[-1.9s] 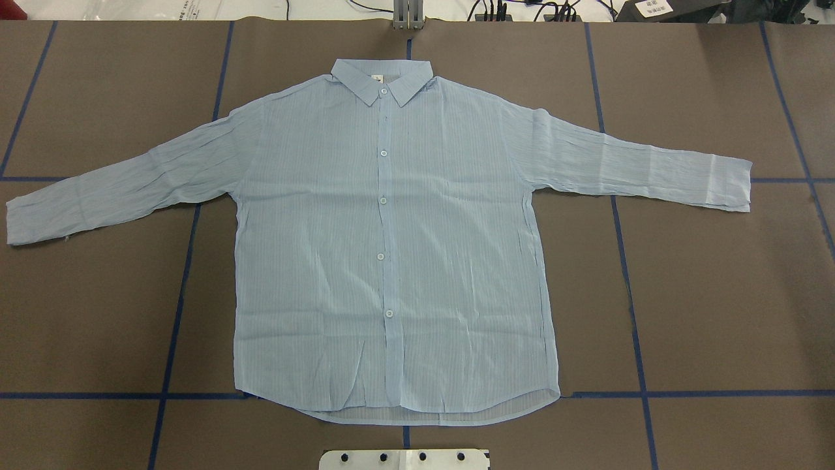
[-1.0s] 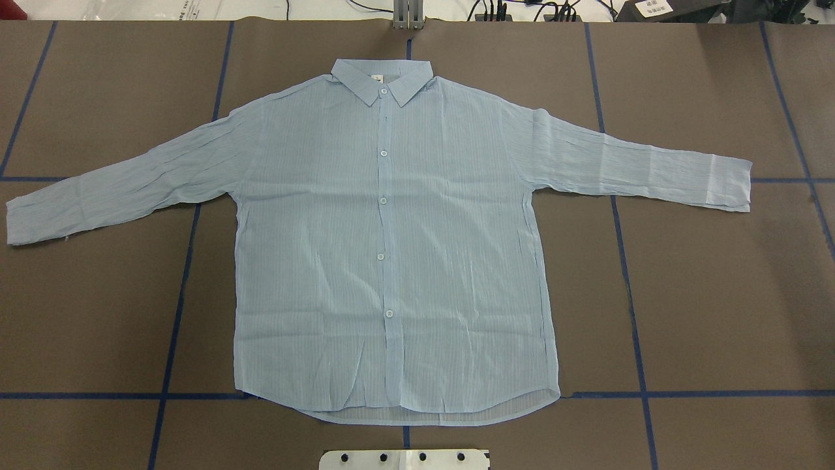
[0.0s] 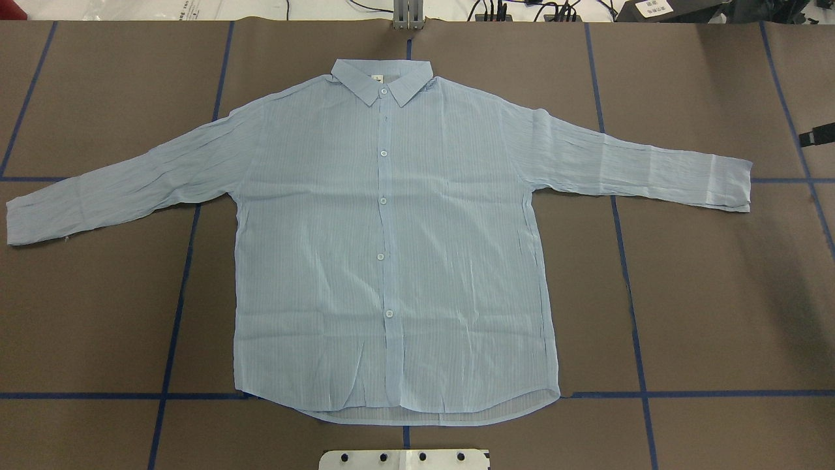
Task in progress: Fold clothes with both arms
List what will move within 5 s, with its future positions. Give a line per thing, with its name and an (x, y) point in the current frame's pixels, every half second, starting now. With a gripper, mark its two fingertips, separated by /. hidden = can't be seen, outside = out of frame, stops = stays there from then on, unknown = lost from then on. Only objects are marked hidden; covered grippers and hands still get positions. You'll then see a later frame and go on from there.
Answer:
robot's right gripper: (800, 141)/outside (733, 157)/(770, 153) (737, 169)/(769, 166) (732, 170)/(762, 167) (725, 167)/(752, 164) (733, 165)/(738, 165) (743, 163)/(743, 163) (754, 160)/(759, 160) (744, 154)/(754, 153) (743, 157)/(756, 155) (737, 161)/(750, 160)

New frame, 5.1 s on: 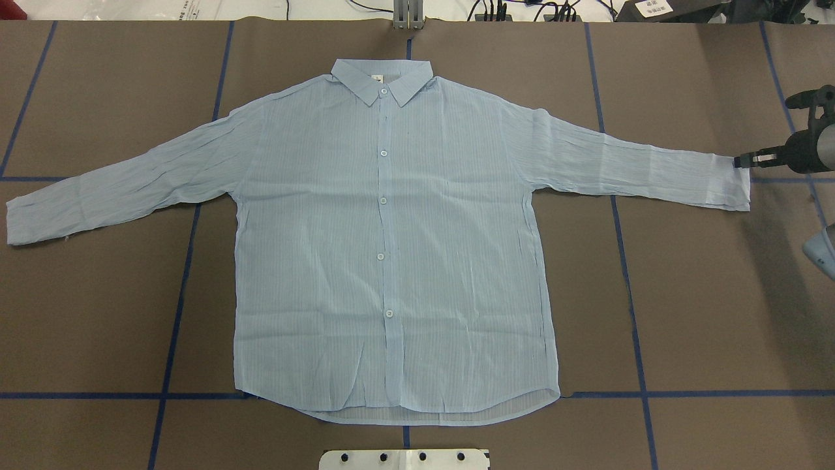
light blue button-up shirt: (389, 235) (390, 235) (390, 235) (387, 234) (380, 234) (364, 239) stops
robot's right gripper: (735, 163)/(748, 161) (737, 168)/(748, 166) (737, 162)/(737, 162) (708, 129)/(709, 129) (620, 94)/(621, 94) (489, 85)/(490, 85) (376, 81)/(377, 82) (317, 91)/(318, 91) (271, 88)/(300, 99) (310, 65)/(364, 78) (450, 44)/(504, 49)

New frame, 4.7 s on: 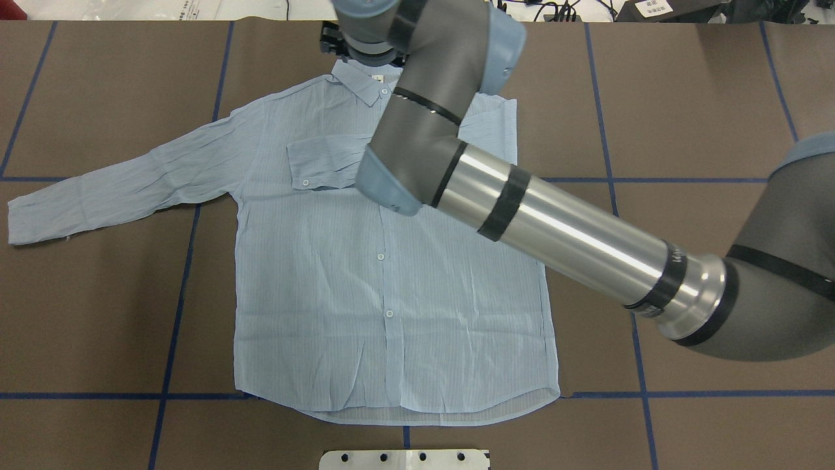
robot's left gripper: outside outside outside/(14, 202) (4, 222)/(32, 222) (9, 236)/(37, 237) (5, 241)/(33, 242) (15, 240)/(27, 241) (16, 238)/(23, 239) (22, 236)/(22, 236) (46, 196)/(47, 197) (116, 111)/(116, 111)
robot's right gripper: (353, 57)/(407, 68) (507, 40)/(561, 42) (598, 52)/(650, 50) (614, 62)/(667, 60) (618, 65)/(670, 63) (620, 66)/(672, 64) (621, 69)/(674, 66) stops

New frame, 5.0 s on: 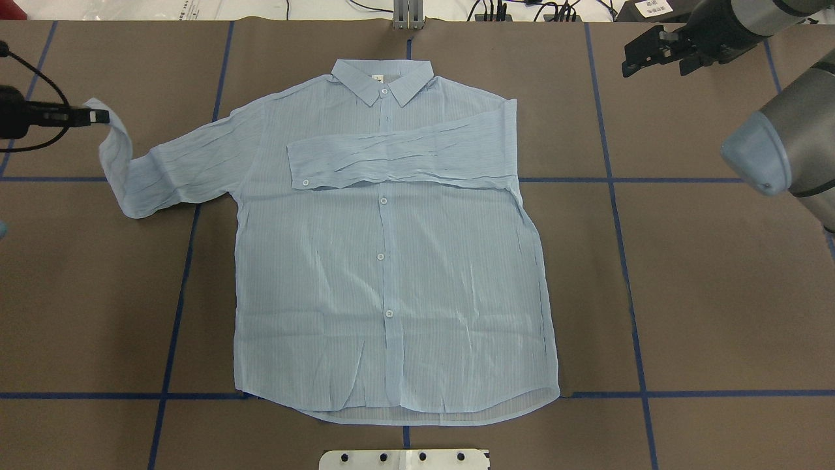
light blue button-up shirt: (368, 243) (377, 246) (386, 249) stops
robot's left gripper: (110, 116)/(110, 116) (233, 68)/(233, 68) (367, 108)/(367, 108) (433, 142)/(434, 142) (433, 163)/(463, 162) (354, 193)/(402, 199) (276, 268)/(324, 271) (240, 354)/(289, 353) (230, 375)/(279, 373) (239, 375)/(269, 374) (254, 373)/(254, 373)
robot's right gripper: (624, 72)/(677, 70) (625, 72)/(678, 70) (627, 74)/(680, 73) (627, 76)/(680, 75) (615, 83)/(667, 84) (558, 140)/(612, 145) (526, 250)/(580, 256) (527, 285)/(580, 290) stops

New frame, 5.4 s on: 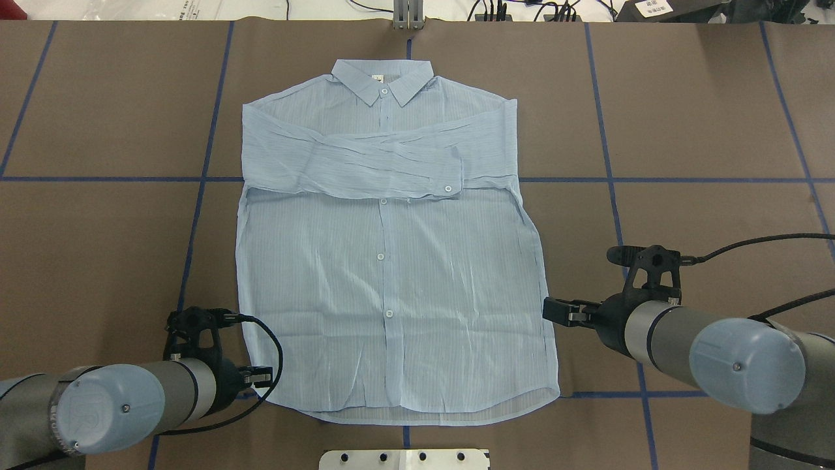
light blue button-up shirt: (390, 252) (390, 251) (390, 251) (390, 251) (390, 251) (392, 253) (396, 257) (402, 293) (400, 308) (401, 275) (396, 253)
robot's left gripper: (259, 372)/(259, 372) (265, 365)/(265, 365) (265, 356)/(265, 356) (263, 352)/(263, 352) (262, 352)/(262, 352) (263, 351)/(263, 351) (266, 353)/(266, 353) (243, 410)/(244, 410) (226, 406)/(226, 406) (247, 249)/(247, 249) (239, 175)/(239, 175)
robot's right gripper: (547, 304)/(597, 307) (545, 331)/(592, 335) (547, 357)/(579, 359) (545, 379)/(575, 380) (546, 391)/(567, 392) (555, 392)/(555, 392) (560, 382)/(560, 382) (607, 402)/(607, 402) (605, 359)/(605, 359) (575, 231)/(576, 231) (530, 147)/(531, 147)

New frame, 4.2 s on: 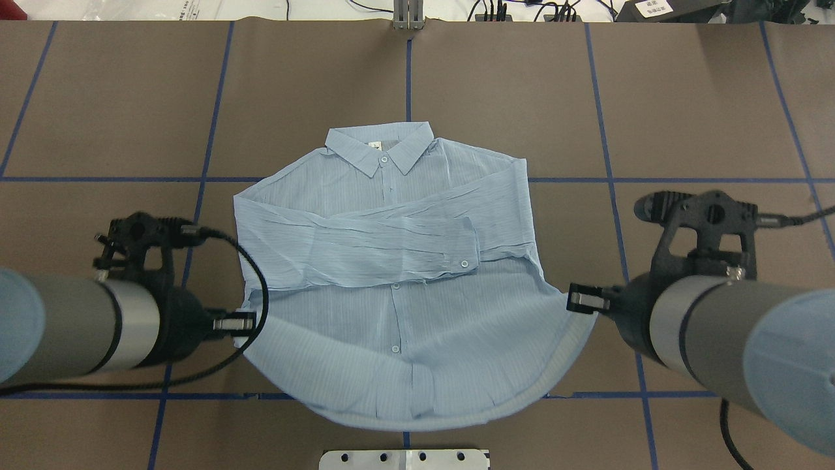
light blue button-up shirt: (403, 286) (398, 264) (393, 243) (389, 223) (389, 223) (389, 223) (389, 223) (389, 223) (389, 223) (387, 222) (367, 212)
robot's left gripper: (245, 332)/(245, 332) (235, 201)/(235, 201) (255, 165)/(255, 165) (255, 165)/(255, 165) (243, 159)/(256, 161) (200, 189)/(247, 195) (215, 264)/(260, 265) (235, 289)/(267, 290) (246, 299)/(272, 299) (258, 293)/(258, 293) (208, 229)/(209, 229)
robot's right gripper: (597, 299)/(598, 299) (551, 181)/(552, 181) (520, 138)/(520, 138) (517, 143)/(518, 143) (514, 139)/(528, 141) (501, 137)/(549, 141) (499, 136)/(548, 140) (498, 136)/(548, 139) (498, 136)/(548, 140) (498, 136)/(548, 140) (490, 137)/(540, 141)

